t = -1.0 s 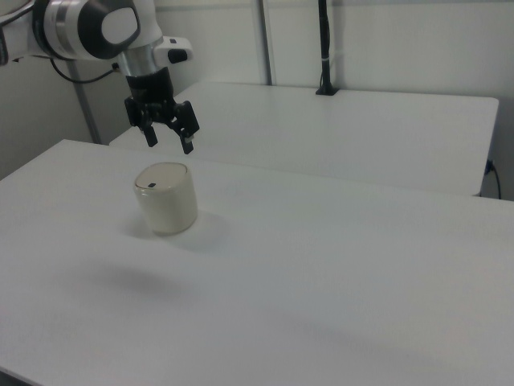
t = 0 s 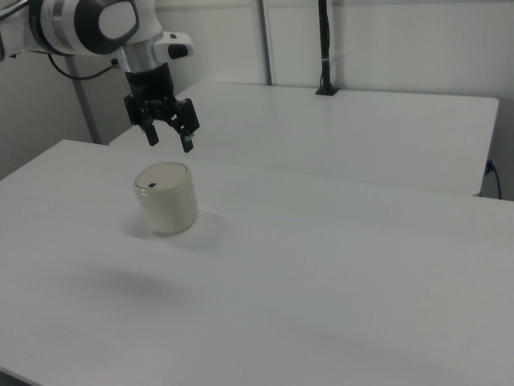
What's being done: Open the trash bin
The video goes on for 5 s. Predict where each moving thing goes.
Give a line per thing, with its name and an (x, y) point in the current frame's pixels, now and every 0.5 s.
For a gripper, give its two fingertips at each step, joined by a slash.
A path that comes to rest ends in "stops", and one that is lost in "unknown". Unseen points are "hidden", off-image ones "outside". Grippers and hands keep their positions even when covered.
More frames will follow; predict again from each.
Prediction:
cream trash bin lid: (161, 176) (161, 176) (161, 176) (161, 176) (161, 176) (161, 177) (164, 163) (167, 150) stops
gripper: (190, 149)/(158, 143) (178, 154)/(171, 153) (173, 157)/(173, 157) (163, 159)/(163, 159) (152, 169)/(151, 169) (152, 181)/(151, 181) (152, 183)/(152, 182) (163, 159)/(162, 158) (179, 148)/(178, 148) (188, 150)/(167, 147) (197, 149)/(161, 145)

